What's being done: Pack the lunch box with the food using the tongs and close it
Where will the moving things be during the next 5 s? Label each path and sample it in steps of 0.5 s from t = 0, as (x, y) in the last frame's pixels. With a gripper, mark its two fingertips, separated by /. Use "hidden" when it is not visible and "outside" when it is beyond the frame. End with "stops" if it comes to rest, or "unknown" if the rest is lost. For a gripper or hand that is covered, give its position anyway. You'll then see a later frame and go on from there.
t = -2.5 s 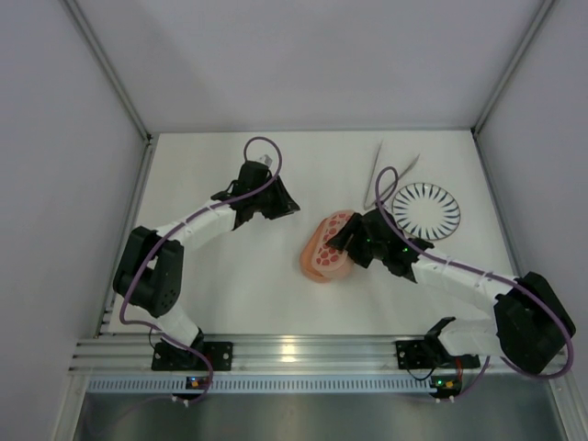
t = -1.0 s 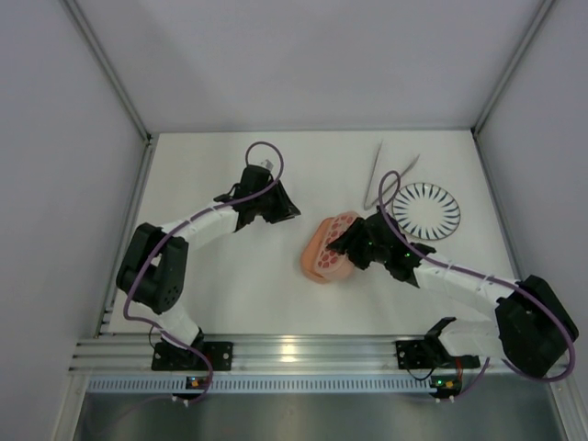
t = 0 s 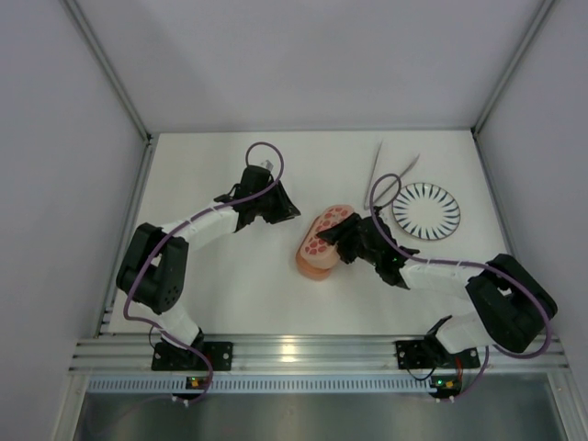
pink strawberry-patterned lid: (327, 236) (328, 239) (330, 241) (331, 241) (322, 241) (315, 242) (310, 241) (307, 240) (314, 243) (323, 250) (328, 254)
pink oval lunch box: (321, 248) (321, 248) (322, 248) (322, 248) (314, 250) (306, 251) (303, 252) (301, 252) (308, 255) (318, 261) (322, 264)
robot's left gripper: (294, 216)/(299, 213) (294, 216)/(300, 213) (296, 215)/(302, 212) (298, 213)/(303, 210) (299, 212)/(305, 209) (289, 215)/(294, 213) (280, 224)/(285, 221) (280, 230)/(284, 228) stops
robot's right gripper: (319, 234)/(327, 244) (319, 237)/(331, 251) (323, 240)/(337, 255) (326, 242)/(342, 257) (315, 242)/(335, 254) (310, 246)/(331, 257) (304, 247)/(326, 256) (296, 246)/(320, 254) (302, 250)/(326, 259) (310, 257)/(336, 266) (317, 262)/(345, 271)

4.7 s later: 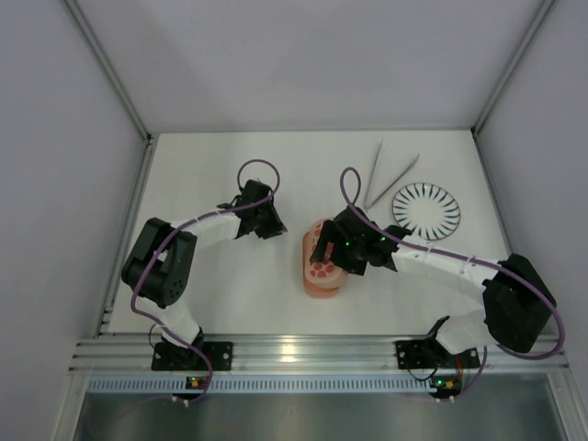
robot's left gripper: (281, 232)/(285, 230) (282, 232)/(287, 229) (282, 232)/(287, 229) (282, 234)/(287, 231) (283, 234)/(288, 231) (282, 233)/(289, 230) (283, 234)/(290, 230) (283, 247)/(289, 244) (290, 261)/(294, 260) (290, 258)/(294, 256) (295, 252)/(299, 250)
robot's right gripper: (312, 259)/(340, 269) (318, 263)/(348, 272) (320, 264)/(351, 271) (321, 263)/(353, 267) (319, 263)/(350, 264) (317, 264)/(348, 263) (314, 268)/(344, 265) (313, 267)/(343, 264) (309, 266)/(339, 261) stops

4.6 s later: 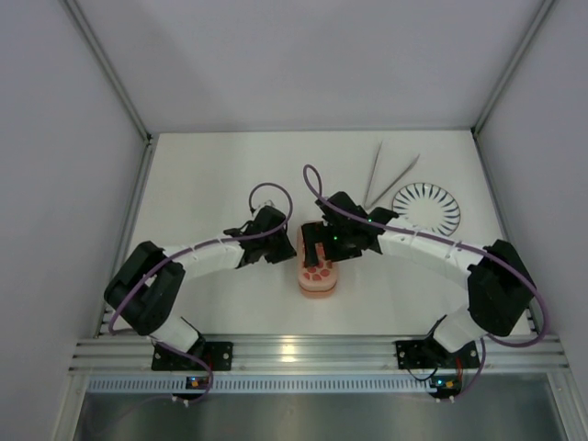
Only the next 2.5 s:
robot's right gripper: (306, 265)/(335, 259) (308, 268)/(337, 262) (317, 257)/(348, 251) (323, 236)/(355, 235) (323, 252)/(354, 251) (326, 251)/(358, 249)

